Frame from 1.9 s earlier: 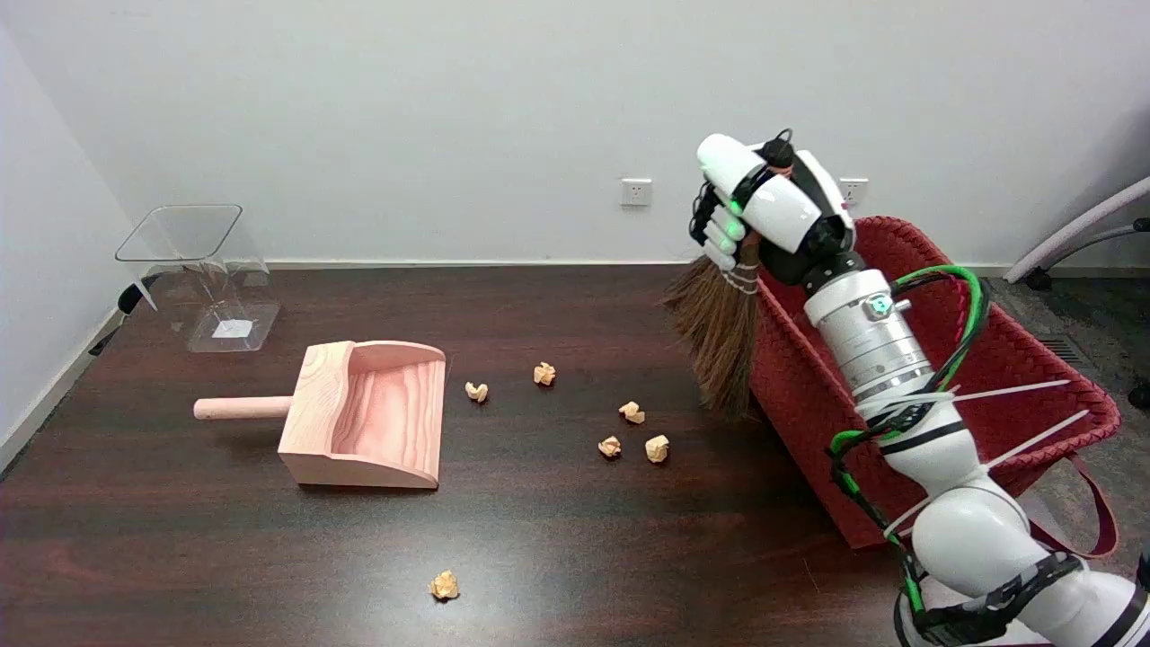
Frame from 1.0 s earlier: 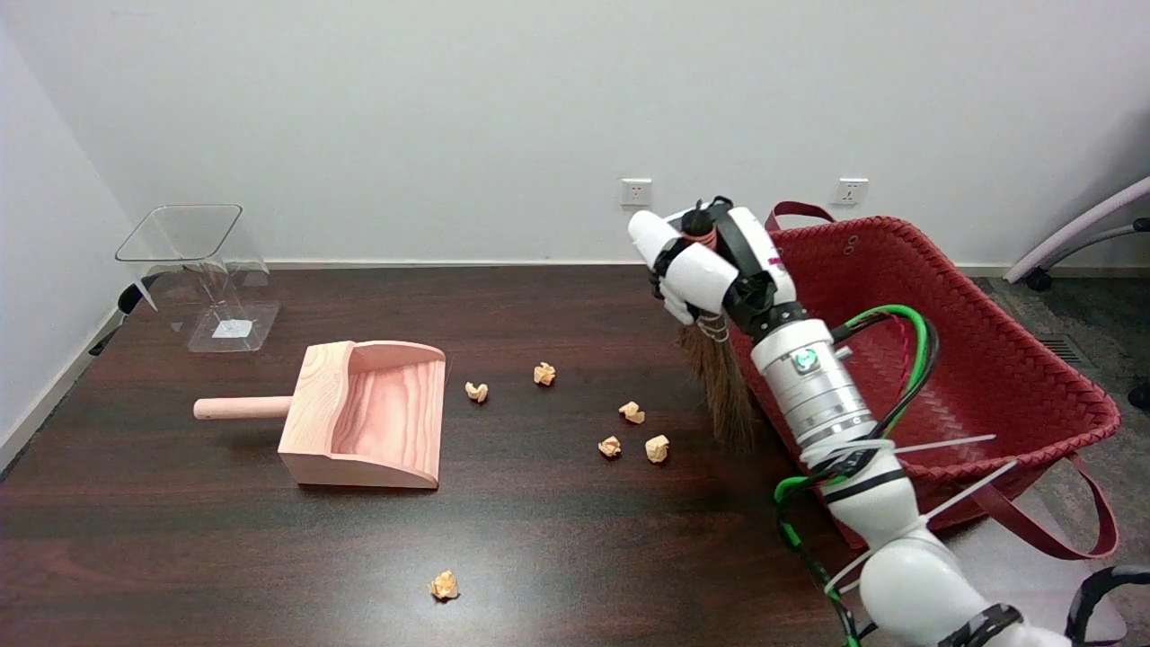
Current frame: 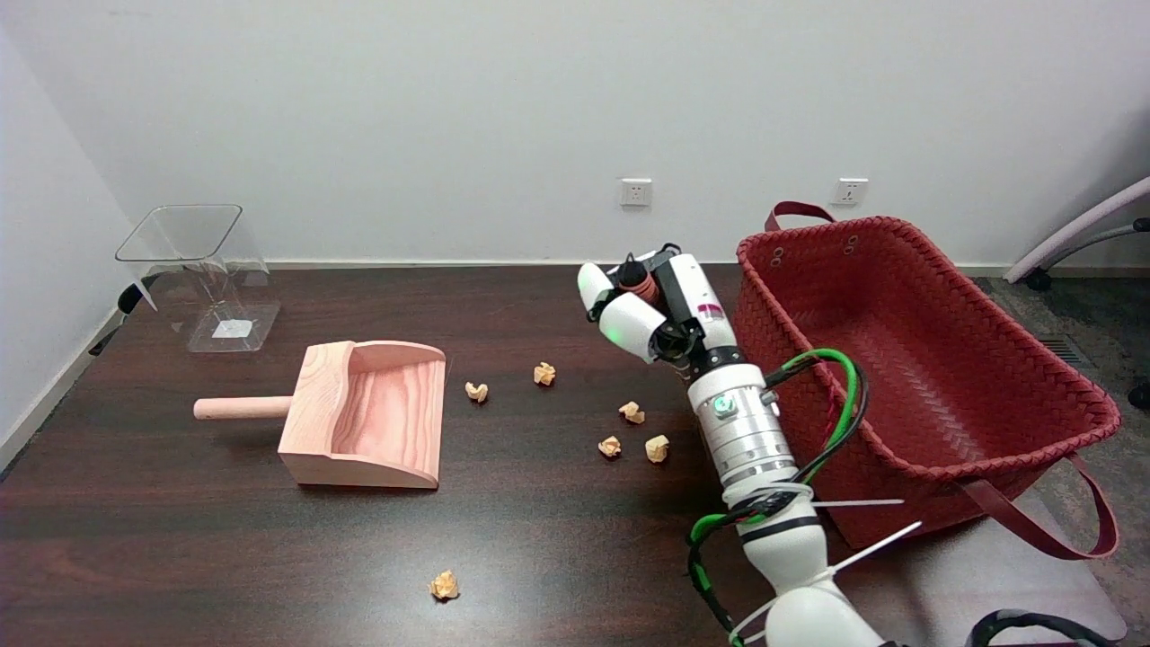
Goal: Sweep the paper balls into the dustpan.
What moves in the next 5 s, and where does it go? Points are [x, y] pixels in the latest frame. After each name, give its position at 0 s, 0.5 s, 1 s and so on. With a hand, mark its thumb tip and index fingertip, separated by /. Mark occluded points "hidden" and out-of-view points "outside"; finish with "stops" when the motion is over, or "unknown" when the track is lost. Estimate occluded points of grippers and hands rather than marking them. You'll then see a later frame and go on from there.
brown straw hand broom: [679, 367] [657, 372] [627, 370] [588, 369] [552, 368] [518, 365] [493, 361] [469, 357] [462, 348] [491, 329] [501, 330]
crumpled paper ball: [544, 374] [544, 374] [544, 374] [544, 374] [544, 374] hidden hidden hidden hidden [489, 372] hidden
crumpled paper ball: [631, 413] [631, 413] hidden hidden hidden hidden hidden hidden hidden [469, 422] hidden
crumpled paper ball: [609, 448] [609, 448] [609, 448] hidden hidden hidden hidden hidden hidden [474, 440] hidden
crumpled paper ball: [658, 449] [658, 449] hidden hidden hidden hidden hidden hidden hidden [478, 457] hidden
white five-fingered robot hand: [588, 273]/[624, 320] [565, 281]/[601, 326] [529, 270]/[565, 319] [493, 271]/[527, 316] [455, 275]/[491, 318] [421, 270]/[455, 315] [394, 262]/[428, 308] [367, 254]/[402, 301] [359, 239]/[394, 289] [390, 212]/[423, 265] [399, 216]/[431, 268]

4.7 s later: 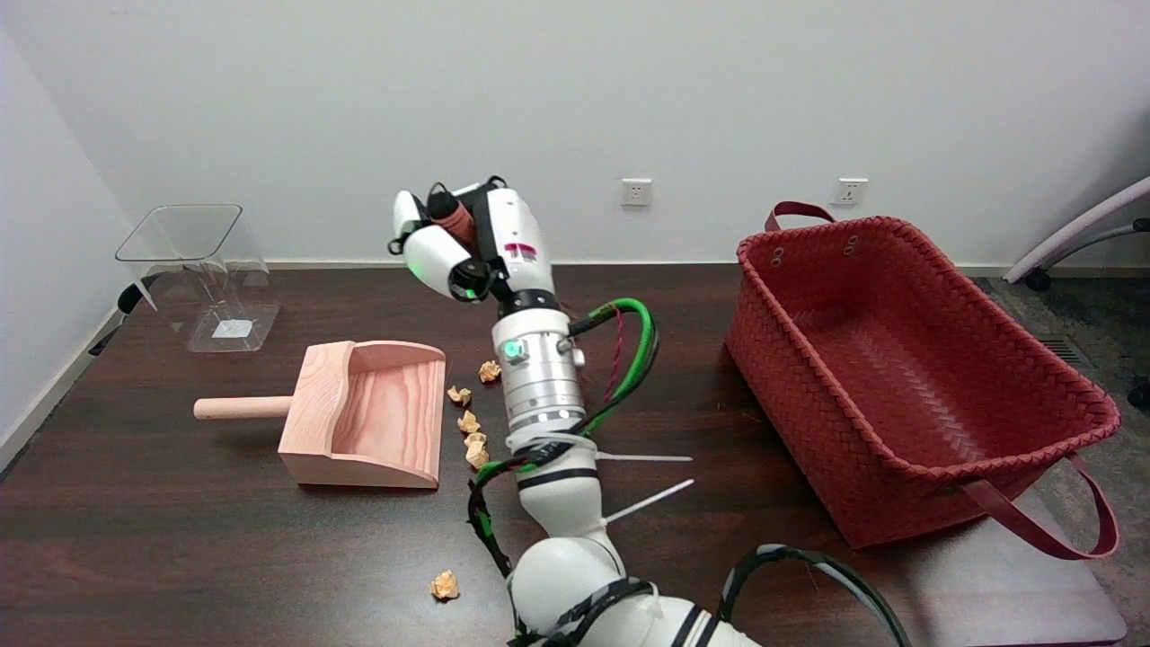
brown straw hand broom: [505, 320] [497, 340] [489, 359] [482, 379] [455, 370] [429, 357] [420, 341] [456, 293] [498, 302] [503, 327] [487, 341]
crumpled paper ball: [458, 395] [458, 395] [458, 395] [458, 395] hidden [388, 394] stops
crumpled paper ball: [489, 372] hidden hidden hidden hidden hidden hidden hidden [465, 368] stops
crumpled paper ball: [469, 422] hidden hidden hidden hidden hidden [401, 426] stops
crumpled paper ball: [474, 440] hidden hidden hidden hidden hidden [341, 435] stops
crumpled paper ball: [478, 457] hidden hidden hidden hidden hidden hidden [361, 458] stops
white five-fingered robot hand: [404, 199]/[437, 253] [394, 230]/[426, 280] [383, 261]/[416, 307] [372, 291]/[406, 334] [345, 276]/[381, 322] [332, 239]/[367, 294] [341, 187]/[372, 255] [359, 137]/[395, 203] [406, 169]/[440, 226] [403, 216]/[442, 267] [387, 241]/[426, 287]

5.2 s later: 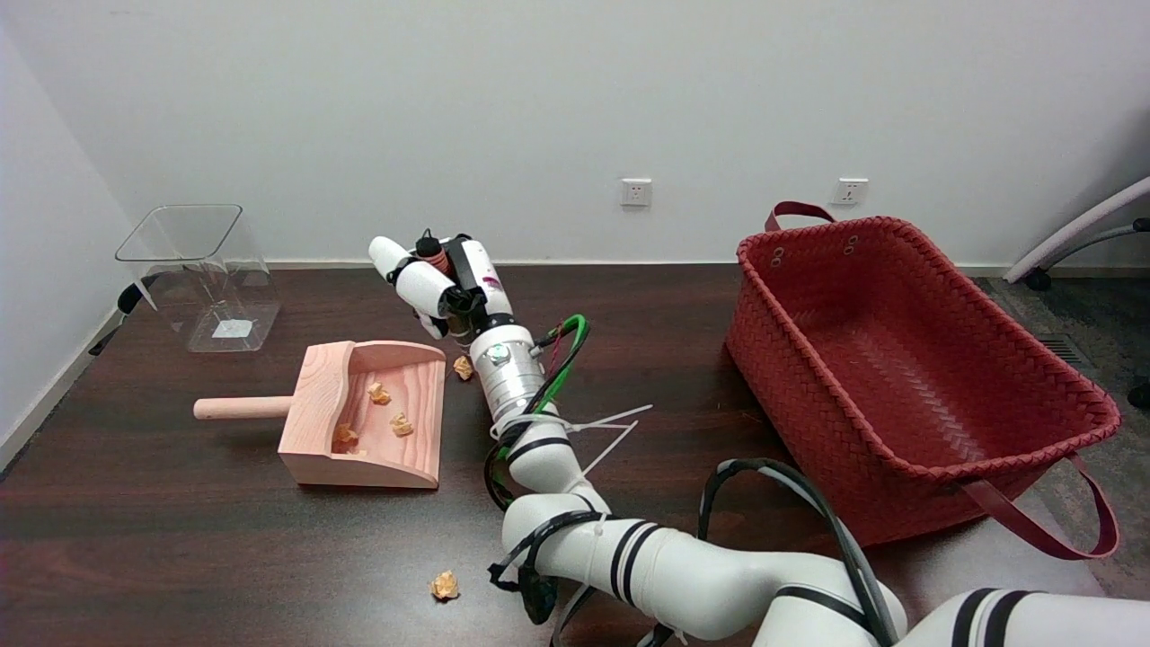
brown straw hand broom: [474, 345] [437, 350] [445, 316] [463, 286] [519, 287] [556, 299] [519, 340] [472, 386] [440, 440] [429, 498] [437, 523]
crumpled paper ball: [464, 368] [419, 386] [395, 388] [376, 390] stops
crumpled paper ball: [401, 426] [401, 426] [381, 431] [365, 435] stops
white five-fingered robot hand: [379, 246]/[417, 291] [361, 216]/[392, 273] [385, 167]/[411, 232] [413, 127]/[435, 198] [477, 122]/[500, 193] [541, 120]/[562, 192] [520, 143]/[544, 215] [461, 184]/[494, 256] [406, 247]/[448, 316] [370, 322]/[417, 383] [378, 361]/[420, 417]

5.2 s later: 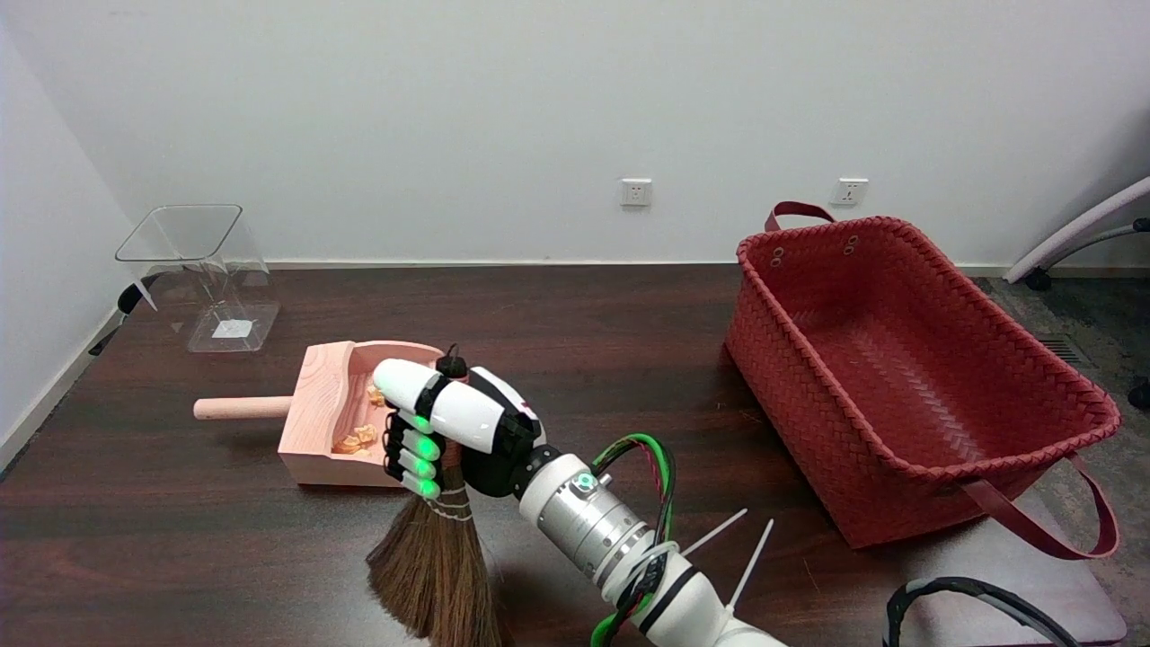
brown straw hand broom: [440, 530] [451, 512] [474, 483] [498, 464] [517, 446] [539, 413] [561, 381] [576, 348] [608, 334] [627, 330] [623, 327]
white five-fingered robot hand: [385, 372]/[424, 426] [404, 358]/[440, 412] [424, 331]/[458, 386] [456, 318]/[491, 372] [483, 300]/[514, 352] [509, 271]/[539, 325] [535, 243]/[564, 298] [556, 211]/[585, 271] [573, 203]/[601, 265] [563, 206]/[593, 270] [538, 202]/[574, 264]

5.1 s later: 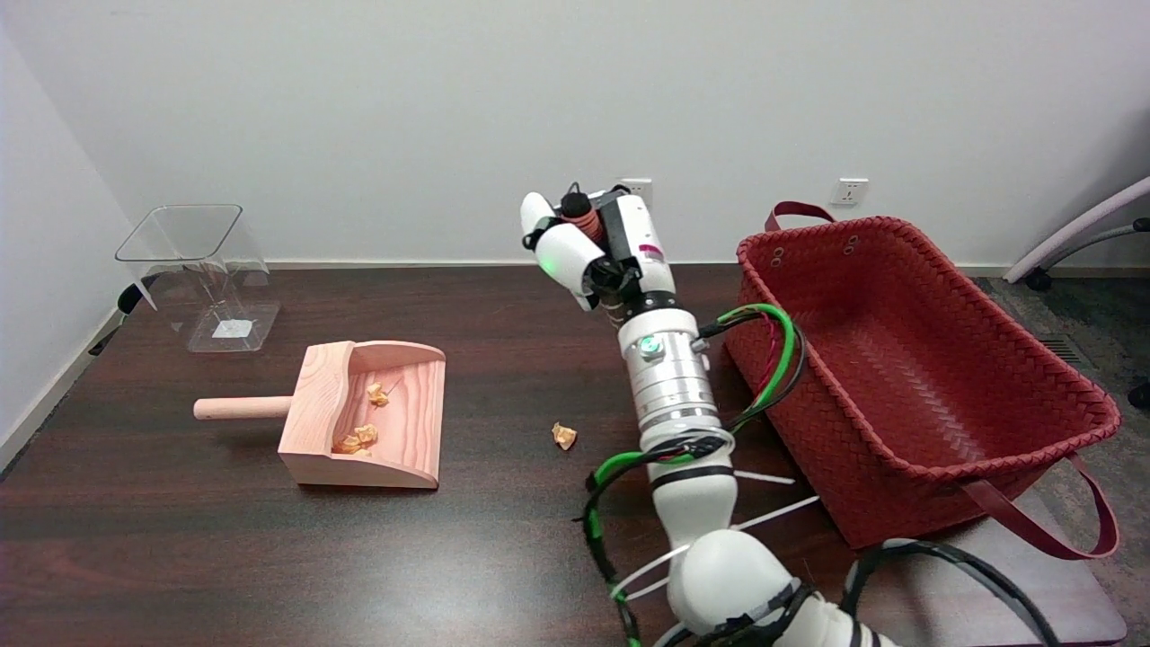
brown straw hand broom: [622, 327] [597, 352] [580, 359] [562, 372] [537, 372] [494, 355] [451, 338] [443, 318] [460, 325] [477, 356] [484, 381]
white five-fingered robot hand: [532, 201]/[570, 262] [498, 228]/[534, 286] [483, 241]/[516, 295] [460, 259]/[492, 311] [438, 268]/[471, 318] [398, 230]/[432, 288] [358, 193]/[394, 258] [338, 163]/[379, 232] [352, 188]/[392, 248] [373, 244]/[409, 297] [368, 280]/[404, 325]

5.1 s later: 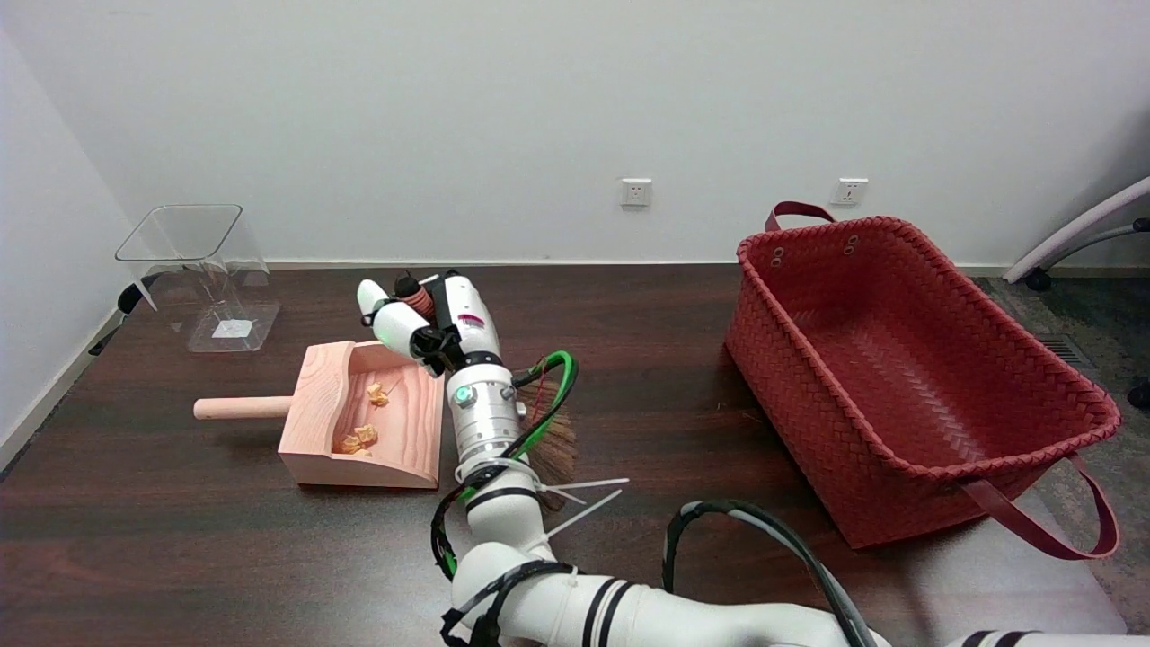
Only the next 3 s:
brown straw hand broom: [485, 386] [446, 363] [419, 351] [399, 334] [415, 297] [469, 275] [512, 270]
white five-fingered robot hand: [367, 288]/[402, 331] [332, 252]/[374, 302] [331, 214]/[365, 275] [331, 173]/[359, 244] [338, 125]/[372, 200] [379, 100]/[418, 177] [417, 88]/[456, 167]

